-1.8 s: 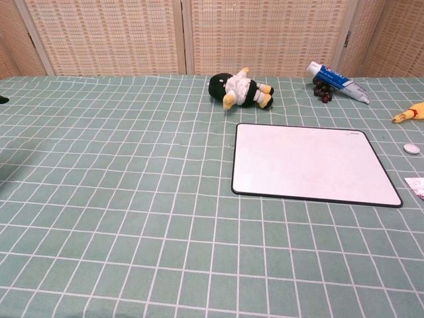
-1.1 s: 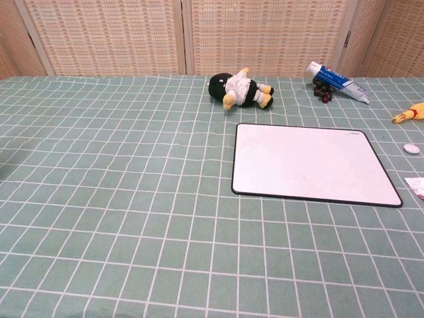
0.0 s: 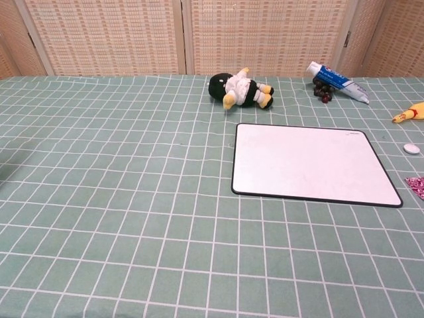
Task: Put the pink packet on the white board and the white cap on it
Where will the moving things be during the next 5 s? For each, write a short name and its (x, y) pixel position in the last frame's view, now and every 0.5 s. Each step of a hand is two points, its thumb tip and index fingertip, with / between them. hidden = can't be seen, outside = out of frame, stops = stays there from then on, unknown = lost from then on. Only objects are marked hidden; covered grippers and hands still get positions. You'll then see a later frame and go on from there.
pink patterned packet: (419, 188) (419, 188) (419, 188) (419, 188) (414, 174) (357, 145) (314, 147) (313, 161) stops
right robot hand: outside outside outside outside (423, 182)/(417, 158) (369, 158)/(357, 134) (327, 158)/(315, 138) (335, 155)/(318, 125) (399, 149)/(391, 120) (421, 154)/(413, 132) (420, 153)/(412, 136)

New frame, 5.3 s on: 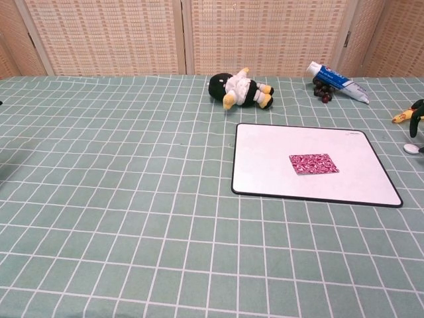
white round cap: (411, 149) (411, 149) (411, 149) (411, 149) (411, 149) (399, 145) (367, 144) (336, 152) (325, 154) (321, 158) (317, 161)
right robot hand: (419, 150)/(413, 136) (421, 151)/(414, 139) (417, 153)/(412, 142) (413, 153)/(408, 142) (411, 154)/(406, 143) (398, 150)/(394, 140) (368, 149)/(362, 138) (338, 158)/(330, 146) (327, 160)/(320, 148) (322, 164)/(315, 152) (336, 159)/(316, 130)

